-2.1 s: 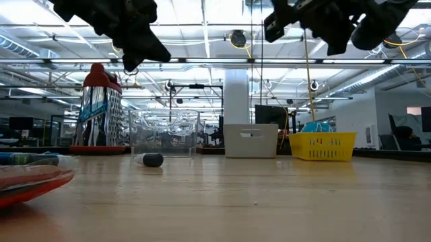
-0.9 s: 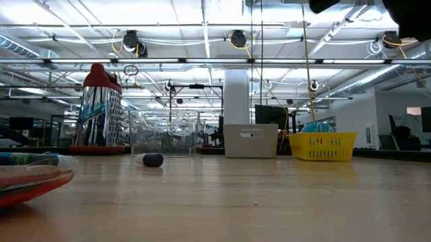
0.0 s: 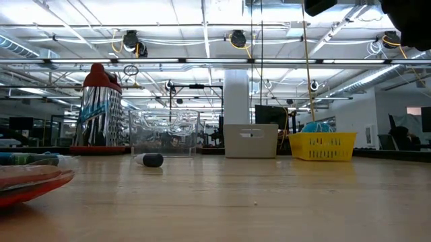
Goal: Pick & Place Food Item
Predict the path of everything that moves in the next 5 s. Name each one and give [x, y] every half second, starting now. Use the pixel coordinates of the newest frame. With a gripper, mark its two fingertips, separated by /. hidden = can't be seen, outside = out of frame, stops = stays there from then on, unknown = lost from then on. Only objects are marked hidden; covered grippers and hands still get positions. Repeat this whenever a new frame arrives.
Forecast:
red popcorn bag: [24, 184] [24, 184] [25, 186] [25, 186] [25, 186] [31, 189] [45, 186] [61, 182] [69, 148] [57, 184] [58, 184]
robot's left gripper: outside outside outside outside outside outside outside outside outside outside [9, 15]/outside

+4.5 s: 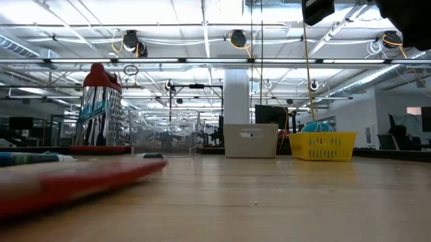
red popcorn bag: [57, 184] [58, 184] [59, 184] [61, 183] [64, 182] [71, 183] [74, 182] [104, 142] [135, 102] [165, 62] [172, 63]
robot's left gripper: outside [9, 15]/outside [30, 131]/[18, 99] [76, 166]/[94, 153] [88, 166]/[104, 152] [89, 165]/[103, 148] [91, 188]/[102, 177] [105, 181]/[106, 181] [149, 82]/[149, 82] [176, 23]/[176, 23] [181, 24]/[181, 24]
robot's right gripper: outside outside outside outside outside outside outside outside outside [251, 18]/[247, 39] [216, 5]/[216, 33]

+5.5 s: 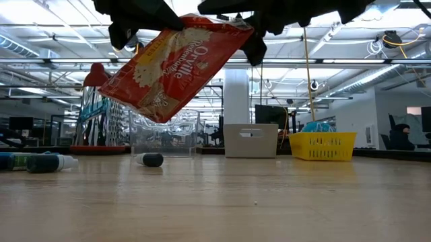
red popcorn bag: [176, 65] [182, 65] [198, 57] [218, 33] [234, 24] [256, 18] [266, 28] [258, 37] [249, 50] [252, 92] [256, 108]
robot's left gripper: [182, 27]/[182, 27] [182, 25]/[182, 25] [183, 22]/[184, 20] outside outside outside outside [131, 16]/[129, 12] [127, 29]/[126, 26] stops
robot's right gripper: [198, 24]/[200, 47] [195, 26]/[196, 32] [203, 10]/[203, 10] outside outside outside outside [251, 1]/[251, 1] [247, 19]/[247, 19] [248, 75]/[248, 75] [251, 83]/[251, 83]

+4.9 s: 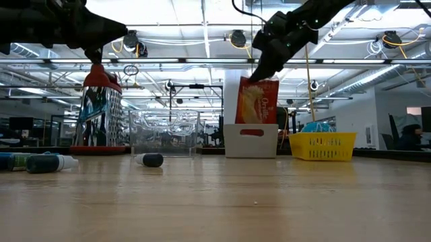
red popcorn bag: [257, 108] [255, 107] [253, 113] [249, 118] [248, 120] [248, 120] [247, 119] [248, 122] [254, 132] stops
robot's right gripper: [251, 85]/[251, 85] [248, 80]/[248, 80] [247, 97]/[247, 97] [241, 96]/[242, 96] [242, 102]/[243, 100] [240, 105]/[242, 100] [233, 96]/[236, 90] [237, 77]/[241, 70] [250, 99]/[255, 93] [249, 103]/[254, 102] [287, 126]/[292, 124]

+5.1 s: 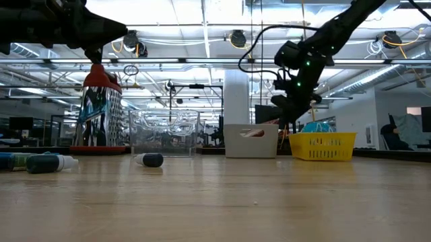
robot's left gripper: [127, 28]/[126, 26] [127, 28]/[126, 26] [127, 28]/[126, 26] [127, 28]/[126, 26] [127, 28]/[126, 26] [127, 28]/[126, 26] [127, 28]/[126, 25] [125, 37]/[123, 30] [66, 98]/[62, 90] [16, 146]/[15, 147] [14, 147]/[16, 148]
robot's right gripper: [288, 128]/[293, 126] [262, 117]/[266, 118] [253, 109]/[256, 110] [233, 94]/[233, 98] [230, 46]/[228, 53] [275, 35]/[270, 41] [301, 21]/[294, 27] [302, 28]/[296, 33] stops

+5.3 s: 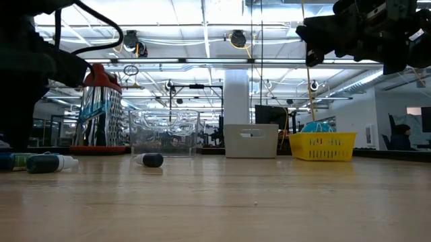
small white-capped bottle: [20, 160] [20, 160] [20, 160] [30, 152] [79, 114] [124, 88] [153, 80] [161, 95] [159, 118] [160, 134] [161, 137]
robot's left gripper: [18, 147]/[20, 147] [4, 162]/[3, 165] [9, 169]/[8, 172] [13, 169]/[13, 170] [80, 115]/[81, 114] [134, 79]/[136, 78] [154, 87]/[155, 87] [162, 96]/[163, 96] [160, 119]/[162, 118] [157, 135]/[160, 134] [159, 133]/[163, 132]

